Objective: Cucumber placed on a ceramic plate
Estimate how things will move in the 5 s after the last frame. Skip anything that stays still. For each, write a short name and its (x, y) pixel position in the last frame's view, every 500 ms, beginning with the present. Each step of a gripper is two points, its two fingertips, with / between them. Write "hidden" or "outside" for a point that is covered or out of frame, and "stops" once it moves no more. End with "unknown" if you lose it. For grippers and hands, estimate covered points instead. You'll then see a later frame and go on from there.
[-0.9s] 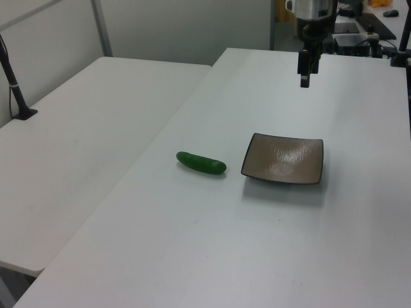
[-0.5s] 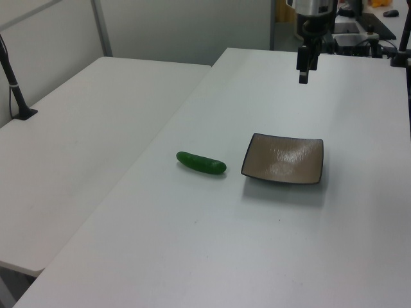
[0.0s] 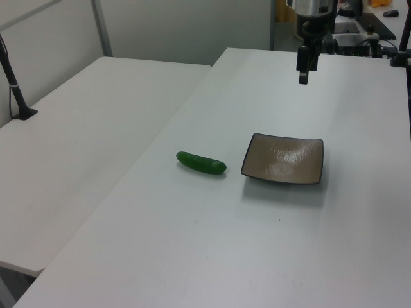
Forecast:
green cucumber: (201, 164) (201, 164) (201, 164) (201, 164) (201, 164) (201, 164) (201, 164) (205, 159) (204, 151) (206, 137) (218, 120)
gripper: (313, 71)/(304, 84) (313, 71)/(304, 84) (306, 75)/(295, 87) (261, 78)/(242, 84) (228, 120)/(208, 126) (220, 146)/(201, 155) (219, 151)/(200, 161) (218, 160)/(204, 168) (214, 160)/(204, 165) (211, 135)/(201, 139) (225, 124)/(215, 128)

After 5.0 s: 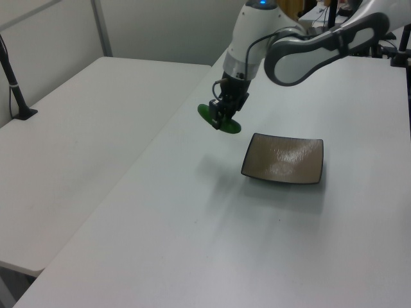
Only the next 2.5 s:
green cucumber: (219, 119) (244, 135) (258, 157) (279, 163) stops
gripper: (226, 124)/(217, 128) (251, 137)/(243, 143) (266, 144)/(256, 155) (272, 133)/(260, 150) (300, 97)/(294, 115) (311, 76)/(302, 89)

